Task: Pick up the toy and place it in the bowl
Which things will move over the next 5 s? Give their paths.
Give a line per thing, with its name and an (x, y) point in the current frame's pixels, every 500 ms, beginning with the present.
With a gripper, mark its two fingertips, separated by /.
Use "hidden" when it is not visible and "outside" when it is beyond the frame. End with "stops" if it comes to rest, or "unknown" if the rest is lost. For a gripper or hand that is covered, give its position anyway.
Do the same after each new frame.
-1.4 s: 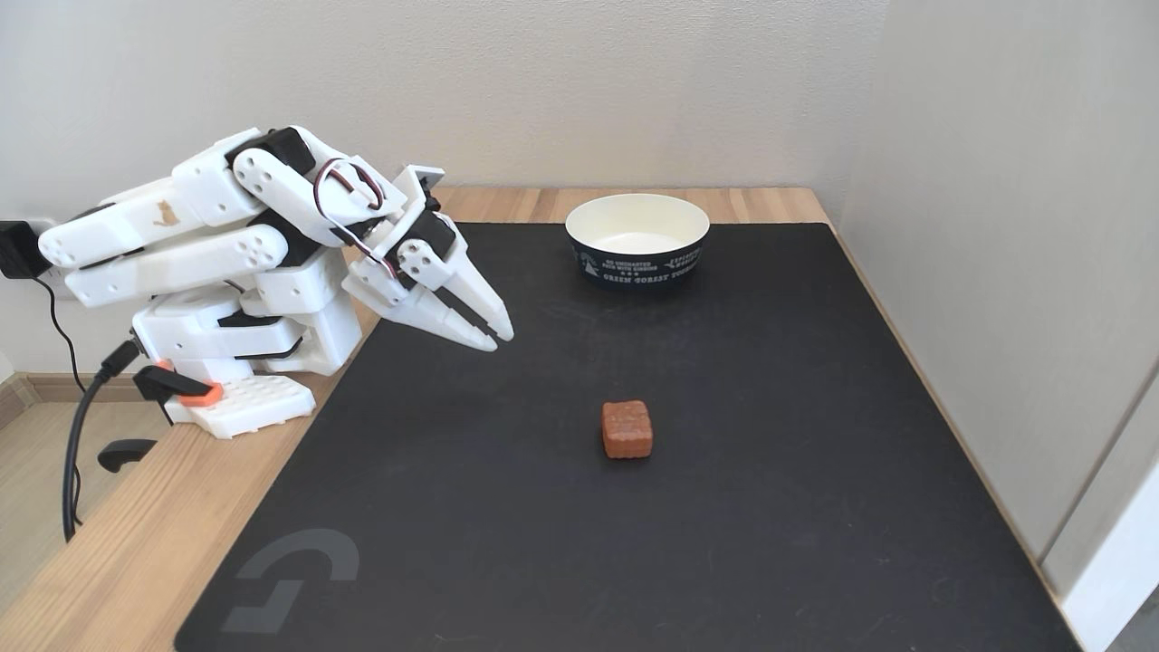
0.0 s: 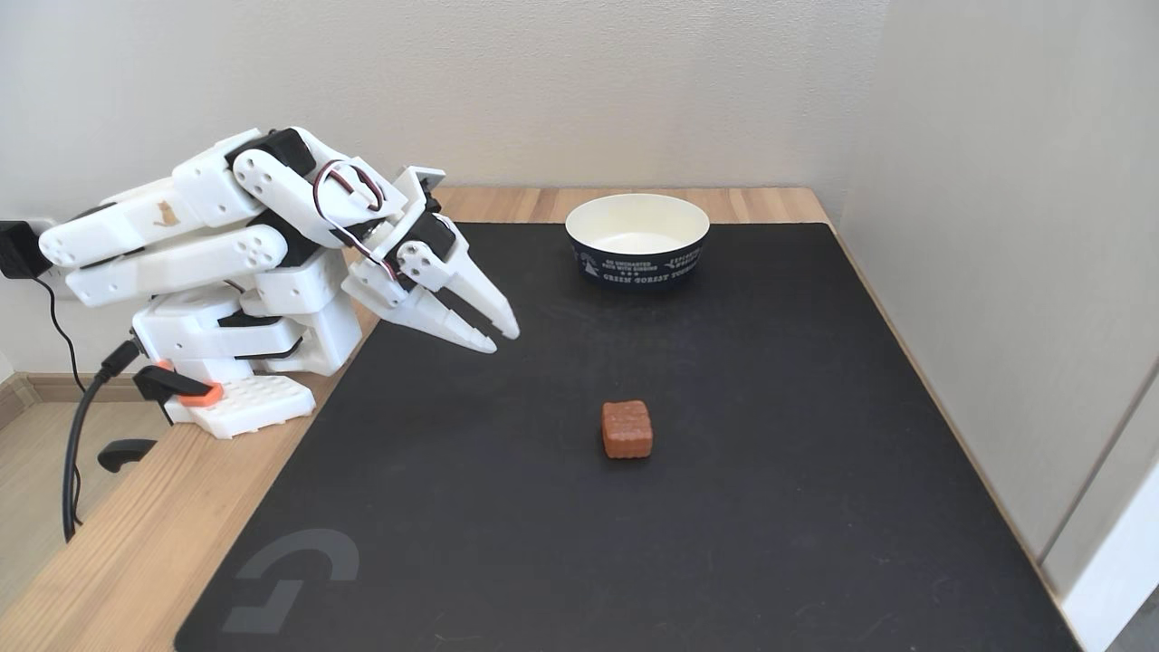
brown toy cube: (627, 429) (627, 429) (627, 429) (627, 429) (615, 430) (607, 383) (608, 264) (618, 181) (668, 244) stops
gripper: (502, 345)/(506, 341) (501, 326)/(545, 286) (548, 327)/(619, 297) (570, 436)/(646, 426) (567, 468)/(622, 464) (608, 451)/(618, 449) (659, 182)/(665, 175) (613, 196)/(617, 189) (615, 235)/(632, 212) (639, 180)/(641, 178) (544, 321)/(545, 319)

